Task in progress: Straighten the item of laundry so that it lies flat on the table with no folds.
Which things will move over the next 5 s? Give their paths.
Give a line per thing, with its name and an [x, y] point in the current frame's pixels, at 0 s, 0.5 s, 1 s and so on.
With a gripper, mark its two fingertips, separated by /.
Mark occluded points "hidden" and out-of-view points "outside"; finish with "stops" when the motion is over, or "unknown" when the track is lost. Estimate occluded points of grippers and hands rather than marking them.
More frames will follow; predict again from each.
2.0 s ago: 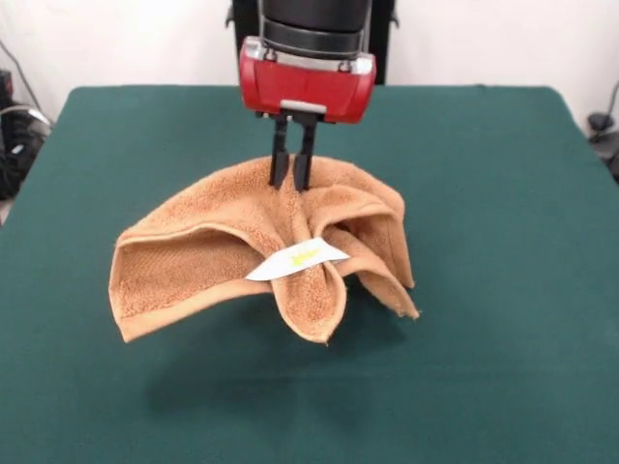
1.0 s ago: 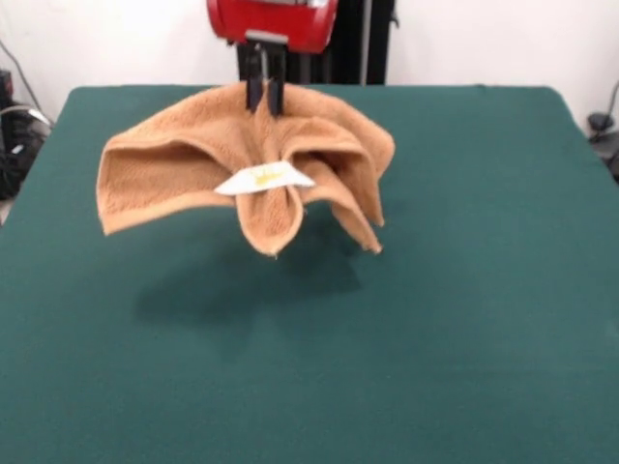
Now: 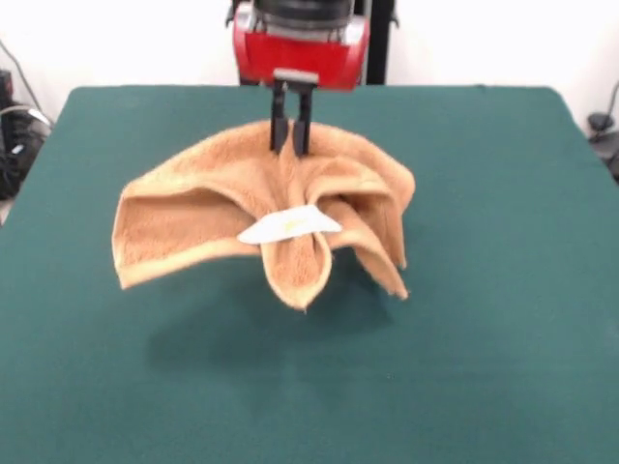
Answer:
orange towel: [265, 208] [269, 299] [264, 312] [261, 311] [245, 283] [235, 254] stops
gripper: [293, 149]/[293, 149] [280, 236]/[280, 236] [263, 307]/[263, 307] [254, 315]/[254, 315] [235, 273]/[235, 273] [218, 222]/[218, 222] [219, 220]/[219, 220] [219, 220]/[219, 220] [219, 220]/[219, 220] [226, 221]/[218, 219] [244, 219]/[208, 211]

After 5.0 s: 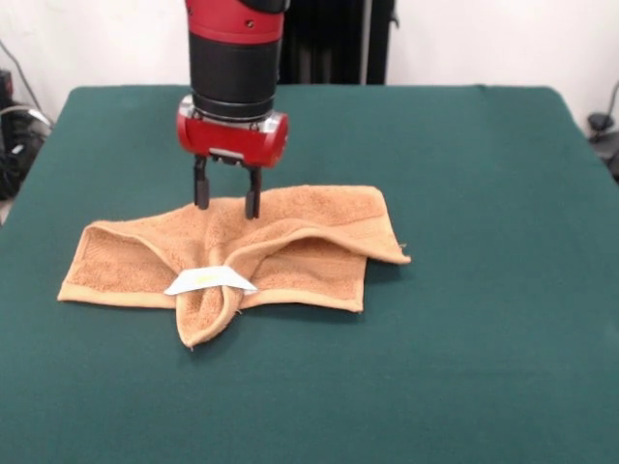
gripper: [248, 215]/[212, 207] [248, 219]/[211, 211] [230, 243]/[192, 234] [218, 263]/[178, 254] [215, 281]/[176, 272] [225, 295]/[186, 287] [226, 278]/[187, 269] [221, 256]/[181, 247] [224, 257]/[184, 248] [233, 263]/[194, 255] [238, 270]/[200, 262]

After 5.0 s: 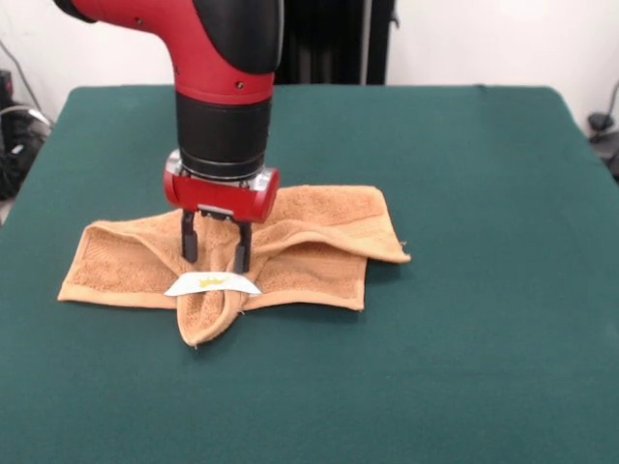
orange towel: [236, 257] [236, 257] [236, 258] [235, 259] [234, 260] [234, 260] [233, 261] [232, 262] [231, 264] [223, 274] [196, 310]
gripper: [237, 269]/[199, 261] [238, 271]/[201, 263] [238, 272]/[201, 264] [238, 284]/[201, 276] [235, 289]/[197, 281] [235, 290]/[197, 281] [234, 290]/[196, 283] [233, 292]/[194, 286] [233, 294]/[194, 288] [227, 302]/[188, 296] [200, 344]/[158, 337]

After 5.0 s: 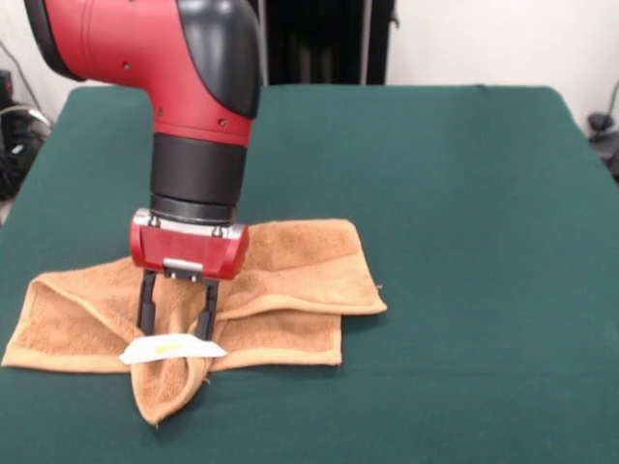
orange towel: [196, 310] [192, 322] [192, 322] [189, 323] [189, 322] [196, 314] [220, 292] [233, 278] [244, 268] stops
gripper: [201, 342]/[158, 335] [198, 361]/[154, 354] [198, 361]/[154, 354] [183, 360]/[181, 360] [182, 360]/[181, 360] [185, 351]/[184, 351] [212, 311]/[212, 311] [229, 295]/[229, 295] [236, 287]/[236, 286] [235, 292]/[235, 292] [231, 298]/[231, 298]

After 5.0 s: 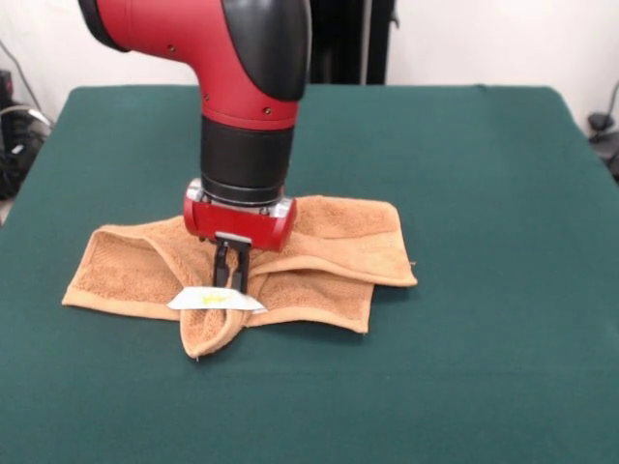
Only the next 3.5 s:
orange towel: [242, 268] [242, 268] [242, 268] [242, 267] [245, 263] [265, 247] [318, 211] [402, 151]
gripper: [231, 298]/[231, 298] [231, 297]/[231, 297] [231, 296]/[231, 296] [231, 295]/[231, 295] [233, 289]/[233, 289] [247, 270]/[246, 270] [300, 226]/[300, 226] [371, 150]/[371, 150]

